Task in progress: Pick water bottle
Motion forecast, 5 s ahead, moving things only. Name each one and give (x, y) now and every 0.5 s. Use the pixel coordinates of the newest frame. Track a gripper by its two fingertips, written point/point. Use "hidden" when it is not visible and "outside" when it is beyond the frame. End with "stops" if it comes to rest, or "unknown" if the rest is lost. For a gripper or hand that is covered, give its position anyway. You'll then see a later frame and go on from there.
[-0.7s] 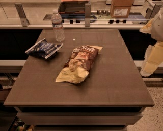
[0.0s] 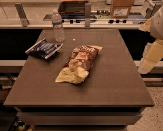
robot gripper: (141, 72)/(139, 28) (131, 63)/(136, 23) (120, 54)/(132, 18) (111, 49)/(126, 16) (105, 46)/(124, 18) (97, 42)/(117, 16) (89, 38)/(110, 14) (81, 34)/(103, 12) (73, 31)/(94, 9) (66, 28)/(86, 8) (62, 27)/(81, 10)

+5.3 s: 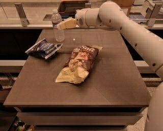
clear plastic water bottle: (58, 26) (58, 26) (58, 26) (58, 26) (58, 26) (58, 26) (57, 26) (56, 26) (56, 25) (58, 20) (61, 13)
robot gripper: (58, 27)/(77, 11) (52, 28)/(71, 10) (48, 28)/(67, 10) (47, 29)/(66, 11) (50, 26)/(62, 14) (51, 24)/(58, 16) (50, 23)/(57, 17) (49, 23)/(56, 17) (49, 23)/(56, 16) (50, 17)/(57, 10) (51, 11)/(59, 3)

